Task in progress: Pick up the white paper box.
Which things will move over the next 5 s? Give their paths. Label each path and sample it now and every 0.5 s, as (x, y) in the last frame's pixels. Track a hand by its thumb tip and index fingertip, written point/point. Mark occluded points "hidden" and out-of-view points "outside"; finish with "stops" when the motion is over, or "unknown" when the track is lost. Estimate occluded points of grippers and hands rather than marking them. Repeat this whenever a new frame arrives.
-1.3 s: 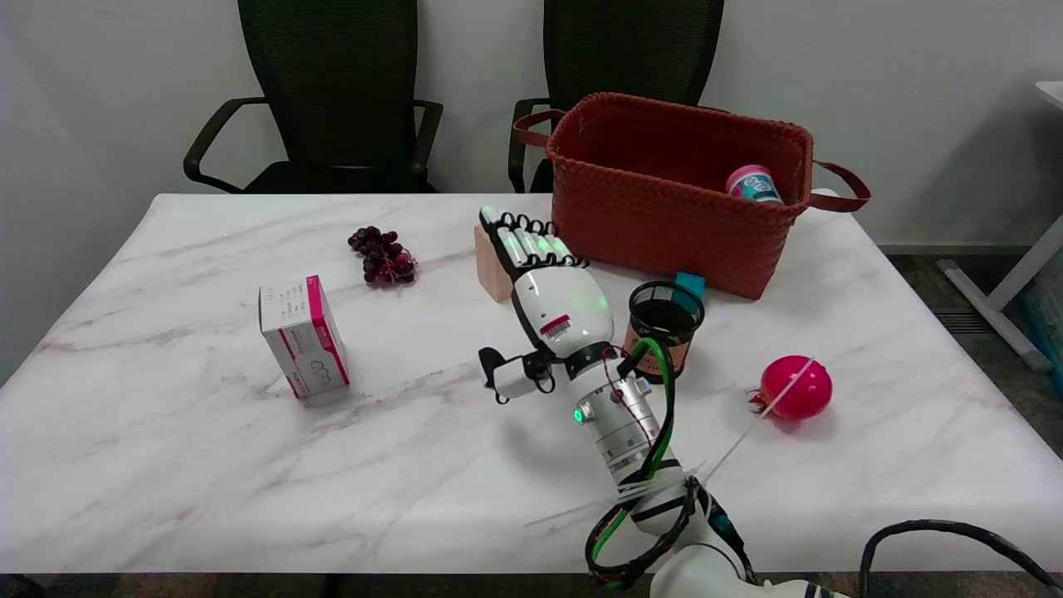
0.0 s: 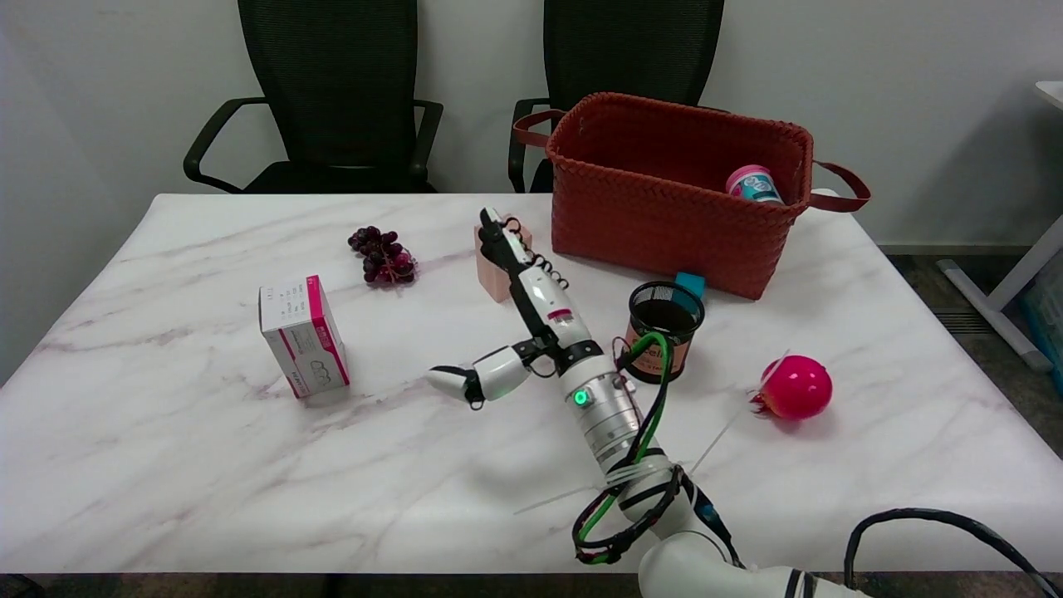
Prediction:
five-fingered robot hand: (432, 375)/(485, 211) (452, 385)/(477, 219) (440, 359)/(461, 221) (396, 335)/(449, 222) (369, 335)/(421, 221) (335, 347)/(387, 229) (312, 362)/(359, 238) (291, 363)/(344, 245) (269, 363)/(329, 252) (252, 369)/(319, 262) (249, 374)/(310, 278)

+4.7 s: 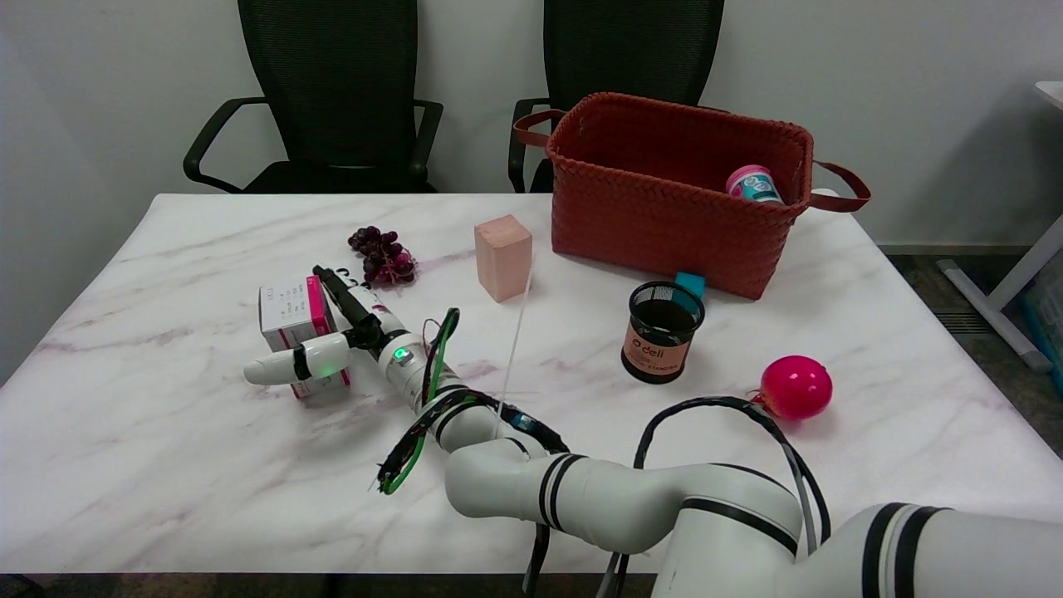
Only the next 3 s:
white paper box with pink stripe: (304, 336) (301, 337) (297, 342) (299, 347) (299, 346) (290, 325) (282, 307)
five-fingered robot hand: (249, 374)/(317, 269) (249, 374)/(306, 284) (252, 367)/(297, 294) (252, 354)/(288, 301) (251, 339)/(279, 302) (243, 316)/(272, 278) (237, 297)/(266, 259)

